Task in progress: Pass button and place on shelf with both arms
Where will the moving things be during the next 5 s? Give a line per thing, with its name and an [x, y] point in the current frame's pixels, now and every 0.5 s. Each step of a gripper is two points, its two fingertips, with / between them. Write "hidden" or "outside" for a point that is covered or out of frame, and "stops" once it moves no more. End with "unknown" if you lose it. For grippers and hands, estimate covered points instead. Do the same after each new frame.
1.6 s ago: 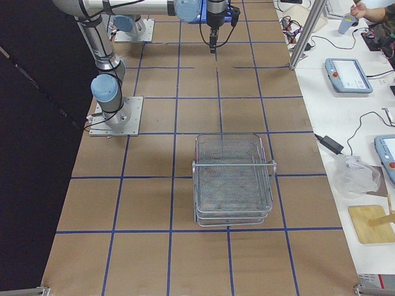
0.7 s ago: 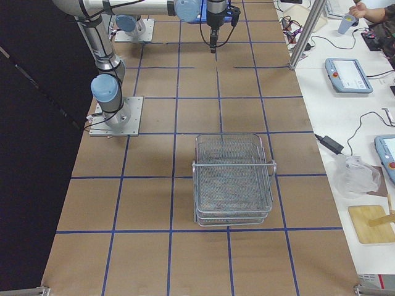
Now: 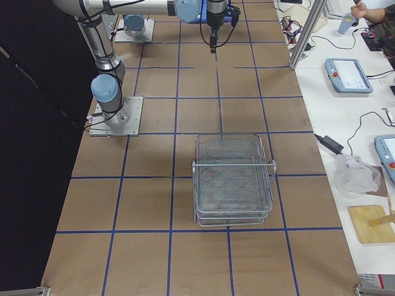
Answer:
black robot gripper: [213, 53]/[213, 50] [213, 53]/[213, 50] [213, 53]/[213, 50] [214, 53]/[214, 50] [217, 51]/[217, 48] [223, 48]/[223, 45] [230, 43]/[229, 39] [238, 34]/[237, 30] [246, 25]/[245, 22] [233, 20]/[231, 17] [224, 18]/[221, 15]

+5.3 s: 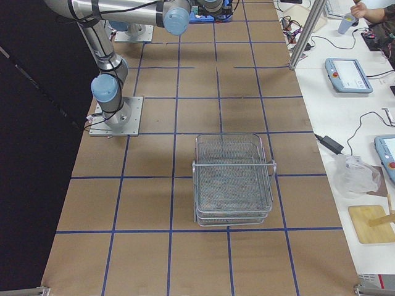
red-capped push button: hidden hidden [215, 17] [215, 17] [215, 17] [223, 36] [232, 56] [237, 91] [238, 121] [235, 144] [229, 153]
black robot gripper: [220, 18]/[218, 16] [219, 17]/[214, 16] [218, 16]/[212, 16] [218, 16]/[212, 16] [218, 17]/[212, 17] [227, 35]/[220, 35] [236, 54]/[229, 54] [241, 88]/[234, 88] [242, 119]/[234, 119] [240, 142]/[232, 142] [235, 150]/[229, 152]

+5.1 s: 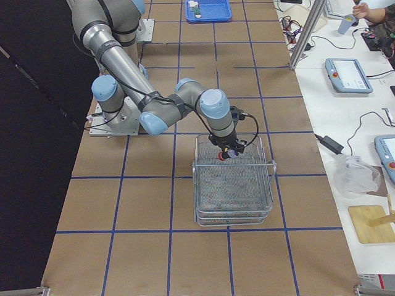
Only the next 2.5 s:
black robot gripper: [233, 151]/[228, 154] [230, 115]/[227, 116] [227, 78]/[227, 77] [224, 47]/[226, 44] [221, 50]/[222, 47] [218, 53]/[218, 50]

